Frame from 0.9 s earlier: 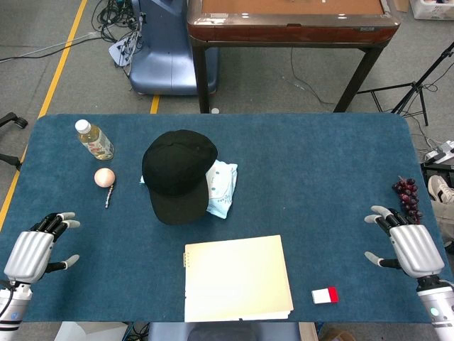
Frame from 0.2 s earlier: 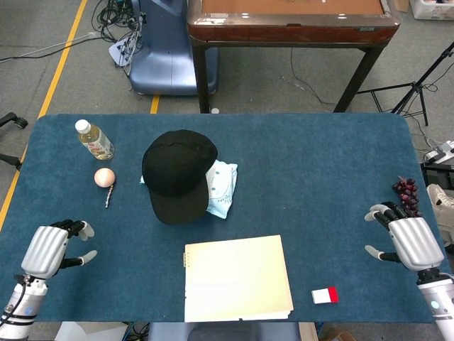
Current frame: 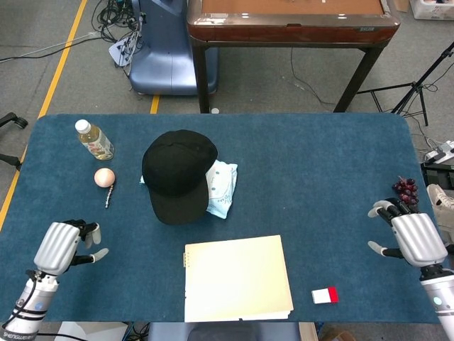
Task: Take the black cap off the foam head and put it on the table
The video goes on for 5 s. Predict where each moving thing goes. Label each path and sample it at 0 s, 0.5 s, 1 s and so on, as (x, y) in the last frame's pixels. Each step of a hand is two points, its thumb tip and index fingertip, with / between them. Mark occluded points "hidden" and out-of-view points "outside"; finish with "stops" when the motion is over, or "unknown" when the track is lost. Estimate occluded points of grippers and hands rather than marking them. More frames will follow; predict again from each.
black cap: (179, 175) (179, 175) (179, 175) (179, 175) (179, 175) (179, 175) (177, 171) (177, 172) (178, 171) (179, 169) (177, 158)
left robot hand: (107, 250)/(97, 242) (134, 243)/(121, 239) (151, 236)/(137, 232) (161, 232)/(148, 228) (173, 229)/(161, 225) (178, 225)/(167, 221) (171, 220)/(165, 209) (170, 220)/(172, 198) (168, 217)/(174, 197) (167, 213)/(167, 204) (161, 198)/(159, 191)
right robot hand: (369, 243)/(369, 215) (376, 238)/(377, 211) (381, 236)/(383, 209) (384, 236)/(387, 209) (386, 236)/(389, 209) (389, 236)/(391, 209) (385, 237)/(388, 211) (384, 238)/(386, 211) (381, 239)/(383, 212) (376, 239)/(377, 212) (372, 237)/(373, 210)

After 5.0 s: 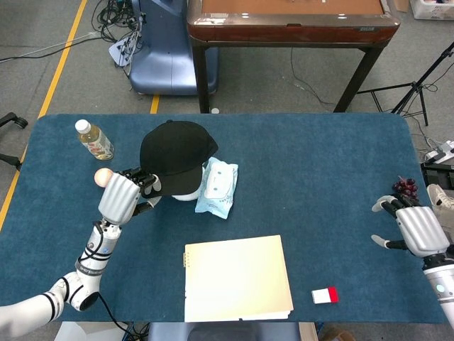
black cap: (177, 158) (177, 152) (177, 143) (173, 137) (165, 129) (139, 121) (118, 132) (108, 151) (99, 174) (94, 221) (96, 227)
pale pink ball: (104, 178) (104, 178) hidden hidden hidden (104, 178) (104, 178) (101, 184) (98, 207) hidden hidden
left robot hand: (161, 197)/(158, 190) (157, 185)/(154, 178) (155, 177)/(154, 166) (151, 171)/(149, 160) (148, 159)/(145, 151) (132, 146)/(127, 141) (109, 157)/(104, 152) (95, 180)/(97, 169) (88, 206)/(99, 181) (80, 248)/(93, 202) (69, 234)/(72, 213)
right robot hand: (372, 237)/(372, 210) (370, 237)/(370, 210) (367, 237)/(368, 212) (367, 237)/(366, 212) (365, 238)/(365, 213) (365, 238)/(365, 214) (364, 239)/(364, 214) (361, 240)/(360, 216) (358, 242)/(356, 217) (358, 243)/(356, 218) (360, 239)/(359, 214)

